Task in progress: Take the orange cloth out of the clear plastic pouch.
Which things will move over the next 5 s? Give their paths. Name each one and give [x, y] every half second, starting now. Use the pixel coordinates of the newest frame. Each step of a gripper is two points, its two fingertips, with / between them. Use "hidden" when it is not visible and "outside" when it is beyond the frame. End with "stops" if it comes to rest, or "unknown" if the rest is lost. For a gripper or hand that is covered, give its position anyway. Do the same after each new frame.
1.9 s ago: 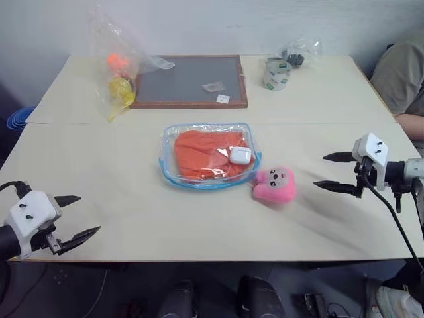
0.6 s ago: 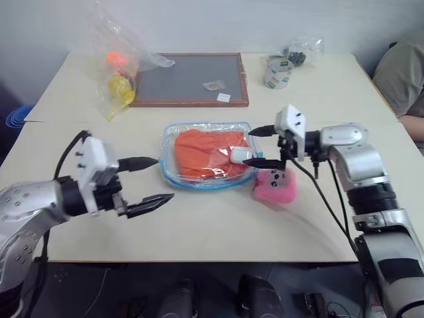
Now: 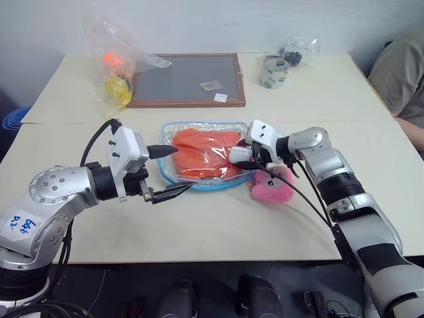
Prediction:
white earbud case: [240, 156] [269, 162] [368, 199] [374, 209] [378, 212] hidden [374, 209] [374, 209] hidden hidden hidden
pink plush keychain: [274, 185] [274, 185] [274, 185] [272, 184] [276, 185] [272, 211] [257, 209] [250, 210] [249, 212] [253, 205] [251, 207]
clear plastic pouch with blue zipper: [210, 156] [210, 156] [210, 156] [208, 156] [212, 156] [211, 156] [208, 156] [207, 156] [204, 156] stops
left gripper: [178, 149]/[195, 183] [196, 148]/[209, 183] [224, 158]/[232, 195] [216, 161]/[223, 197] [206, 160]/[215, 199] [201, 159]/[211, 197] [216, 169]/[222, 207] [257, 191]/[255, 229] [258, 214]/[255, 233] [237, 219]/[234, 223] [230, 186]/[233, 200]
right gripper: [237, 144]/[232, 164] [267, 154]/[261, 170] [364, 185]/[353, 197] [368, 158]/[348, 180] [285, 170]/[275, 189] [276, 202]/[273, 211] [260, 196]/[252, 218] [266, 166]/[260, 195] [250, 153]/[252, 177] [245, 160]/[248, 167] [248, 161]/[250, 165]

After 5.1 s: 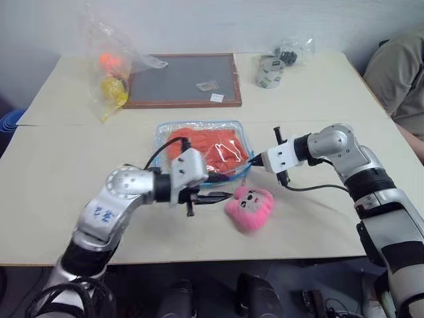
white earbud case: hidden hidden hidden hidden hidden hidden [366, 204] [373, 209] stops
pink plush keychain: [250, 208] [254, 209] [226, 204] [189, 197] [157, 192] [138, 188] [130, 186] [148, 190] [148, 190] [148, 190] [152, 191]
clear plastic pouch with blue zipper: [203, 153] [203, 152] [202, 152] [202, 151] [202, 152] [201, 153] [202, 153] [209, 153] [210, 153] [210, 152] [213, 151]
orange cloth: [205, 152] [205, 151] [205, 151] [205, 150] [205, 150] [204, 152] [205, 152] [213, 152] stops
left gripper: [230, 178]/[234, 195] [254, 199]/[246, 233] [220, 206]/[218, 219] [180, 203]/[180, 208] [145, 195]/[149, 201] [127, 189]/[135, 196] [117, 180]/[134, 193] [145, 153]/[158, 183] [165, 159]/[173, 178] [185, 166]/[188, 174] [201, 161]/[201, 164]
right gripper: [248, 161]/[250, 164] [248, 160]/[250, 163] [249, 158]/[251, 161] [250, 156]/[251, 159] [250, 157]/[252, 162] [252, 159]/[254, 167] [254, 162]/[258, 182] [263, 179]/[264, 211] [264, 177]/[263, 208] [266, 176]/[261, 205] [256, 168]/[249, 192]

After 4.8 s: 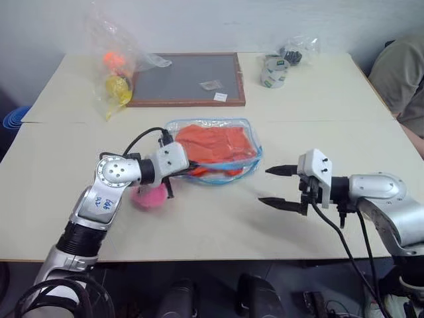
white earbud case: [373, 209] [373, 209] [371, 207] [367, 204] [365, 203] [365, 203] [365, 203] [365, 203] [366, 203] [368, 204] [370, 205]
pink plush keychain: [148, 190] [157, 193] [161, 194] [160, 196] [161, 199] [165, 203] [166, 209] [164, 215] [160, 220] [158, 218] [156, 217]
clear plastic pouch with blue zipper: [212, 151] [214, 150] [215, 151] [214, 152] [213, 154] [217, 160] [217, 170] [212, 183] [210, 192] [213, 192] [215, 192]
orange cloth: [213, 150] [215, 151] [216, 152] [214, 153] [214, 154] [222, 164] [261, 152] [318, 122] [345, 112] [327, 143] [317, 162]
left gripper: [198, 164]/[197, 166] [206, 158]/[206, 161] [211, 154]/[211, 158] [213, 154]/[214, 157] [215, 151]/[216, 154] [214, 145]/[216, 148] [212, 153]/[213, 156] [209, 170]/[209, 172] [201, 178]/[202, 184] [170, 168]/[176, 192] [152, 162]/[161, 197]
right gripper: [265, 171]/[258, 199] [243, 164]/[237, 183] [229, 161]/[222, 175] [216, 152]/[212, 168] [207, 151]/[208, 161] [215, 166]/[216, 170] [258, 152]/[259, 155] [323, 118]/[325, 122] [352, 113]/[352, 120] [354, 140]/[349, 162] [356, 157]/[348, 187]

